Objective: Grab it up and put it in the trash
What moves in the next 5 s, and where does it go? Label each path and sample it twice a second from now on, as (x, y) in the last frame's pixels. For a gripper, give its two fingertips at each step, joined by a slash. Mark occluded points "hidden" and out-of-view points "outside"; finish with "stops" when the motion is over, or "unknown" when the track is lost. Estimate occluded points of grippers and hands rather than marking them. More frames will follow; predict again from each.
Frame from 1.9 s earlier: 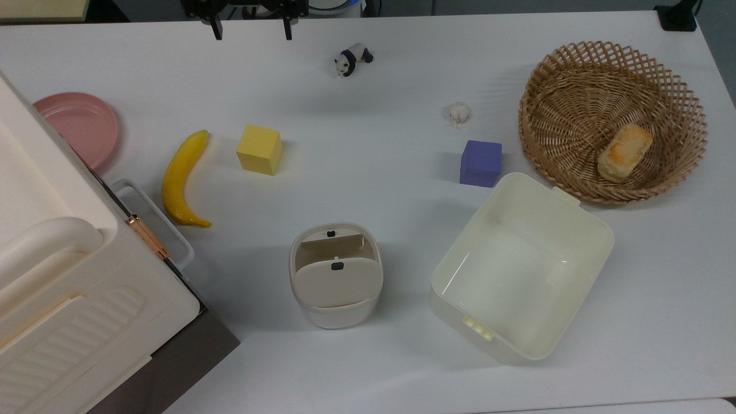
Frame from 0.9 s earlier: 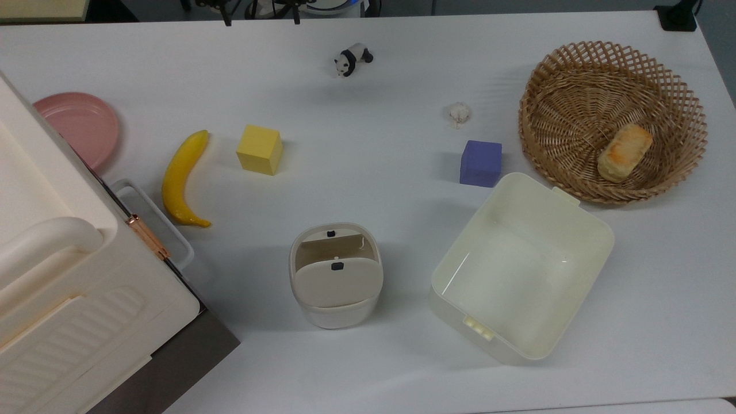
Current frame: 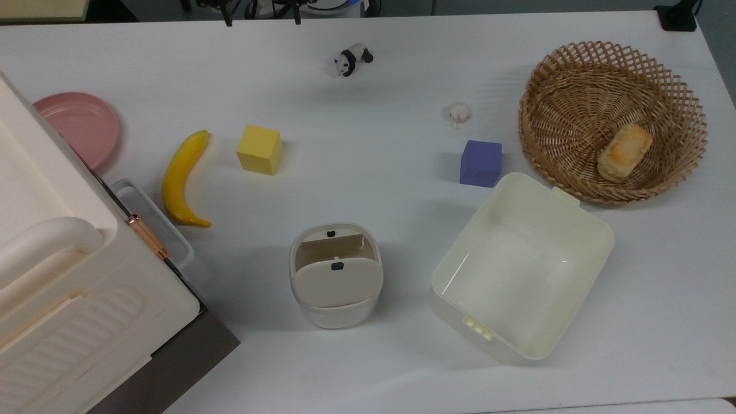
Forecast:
gripper: (233, 21)/(295, 20) (240, 23)/(303, 20) (241, 25)/(304, 23) (243, 29)/(304, 27) (255, 34)/(314, 30) (314, 68)/(365, 58) (356, 73)/(408, 57) (404, 80)/(453, 59) (444, 100)/(488, 80) (454, 118)/(490, 100) (452, 128)/(482, 112)

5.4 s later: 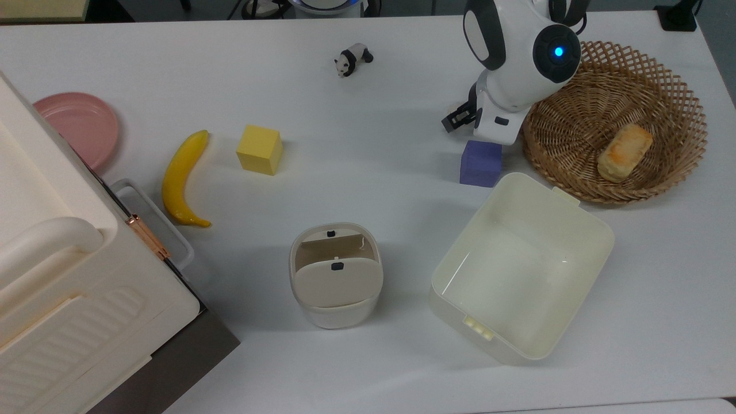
crumpled white paper ball: (459, 114) (454, 109) (449, 104) hidden (399, 146) (368, 191) (347, 234) (333, 254) hidden hidden hidden
gripper: (452, 125)/(479, 109) (458, 121)/(471, 112) (451, 111)/(456, 107) (435, 111)/(441, 107) (402, 145)/(411, 142) (368, 203)/(378, 203) (337, 250)/(347, 251) (324, 261)/(343, 264) (284, 244)/(350, 258) (286, 166)/(346, 184) (282, 74)/(342, 81)

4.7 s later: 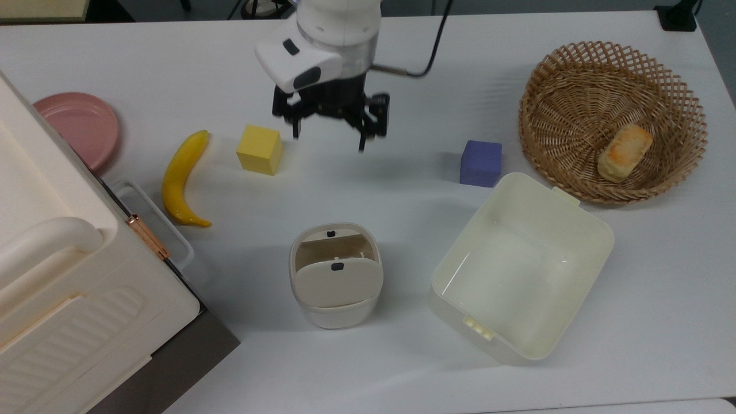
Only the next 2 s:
gripper: (299, 132)/(359, 144) (271, 46)/(332, 52) (263, 30)/(323, 37) (258, 30)/(318, 37) (264, 20)/(323, 27)

